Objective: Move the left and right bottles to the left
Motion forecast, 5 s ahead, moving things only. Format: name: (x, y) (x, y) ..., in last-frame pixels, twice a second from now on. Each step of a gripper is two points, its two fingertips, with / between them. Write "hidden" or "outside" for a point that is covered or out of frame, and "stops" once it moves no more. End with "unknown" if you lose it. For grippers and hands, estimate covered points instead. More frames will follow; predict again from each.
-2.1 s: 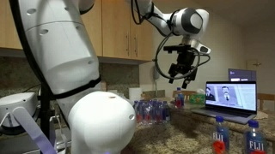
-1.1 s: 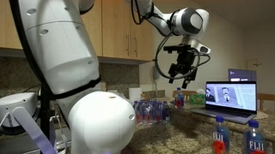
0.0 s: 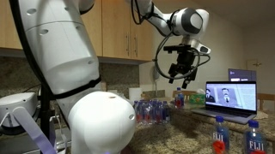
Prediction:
gripper: (183, 88)/(171, 84) (188, 88)/(174, 84) (206, 88)/(188, 88) (212, 94)/(194, 95) (213, 94)/(195, 95) (220, 101)/(201, 101) (223, 104)/(204, 104) (223, 104)/(204, 105) (220, 109)/(201, 110) (218, 112)/(200, 112) (221, 114)/(203, 113)

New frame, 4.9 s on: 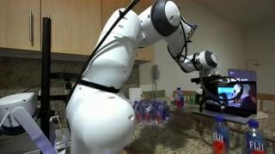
Fiji water bottle with blue cap: (221, 138) (221, 138) (221, 138) (221, 138) (221, 137) (219, 134) (207, 119) (195, 115) (183, 114) (171, 114) (170, 117)
gripper: (221, 114)/(202, 112) (225, 117)/(206, 114) (227, 121)/(207, 117) (226, 124)/(212, 122) (225, 123)/(217, 122) (223, 122)/(215, 121) (211, 106)/(204, 105) (193, 102)/(188, 102) (184, 106)/(180, 106) (174, 106)/(170, 105) (173, 108)/(169, 108)

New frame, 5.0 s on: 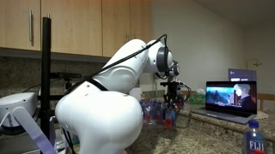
Fiji water bottle with blue cap: (170, 117) (168, 116) (165, 113) (163, 111) (169, 112) (172, 118) stops
gripper: (173, 108)/(169, 108) (171, 108)/(168, 107) (168, 107)/(164, 106) (165, 99)/(162, 99) (172, 102)/(169, 102) (173, 108)/(170, 108) (173, 108)/(170, 108) (176, 107)/(169, 106) (175, 105)/(167, 104) (183, 101)/(173, 101) (206, 101)/(191, 101)

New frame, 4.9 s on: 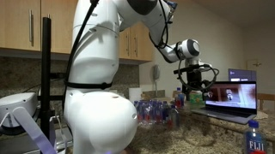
Fiji water bottle with blue cap: (255, 146) (255, 146) (255, 146) (255, 146) (255, 146) (255, 146) (255, 146) (255, 146) (255, 146) (255, 146) (250, 145)
gripper: (204, 101)/(189, 101) (209, 101)/(192, 101) (218, 101)/(200, 101) (254, 97)/(229, 97) outside/(251, 105) outside/(255, 109) outside/(254, 108) outside/(252, 108) (267, 116)/(239, 113) (268, 128)/(240, 122) (256, 132)/(236, 128)

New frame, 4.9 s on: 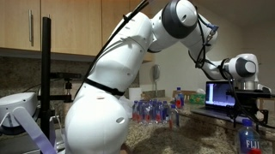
Fiji water bottle with blue cap: (250, 145) (248, 144) (248, 144) (239, 143) (233, 143) (232, 143) (232, 143) (232, 143) (230, 142) stops
gripper: (257, 133)/(236, 128) (255, 127)/(237, 123) (256, 130)/(232, 124) (247, 130)/(232, 126) (238, 126)/(235, 125) (240, 126)/(232, 123) (244, 125)/(226, 121) (239, 126)/(221, 121) (229, 127)/(221, 125) (224, 126)/(223, 125) (230, 127)/(219, 123)

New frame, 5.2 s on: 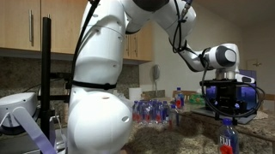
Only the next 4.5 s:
Fiji water bottle with blue cap: (228, 141) (228, 141) (229, 140) (225, 136) (217, 131) (208, 125) (199, 120) (192, 119) (184, 118) (178, 117)
gripper: (234, 125)/(218, 121) (237, 123)/(221, 119) (232, 124)/(225, 122) (228, 120)/(221, 118) (217, 108)/(211, 108) (208, 102)/(201, 102) (198, 104)/(193, 105) (197, 105)/(192, 106) (191, 105)/(186, 106) (177, 105)/(173, 105)

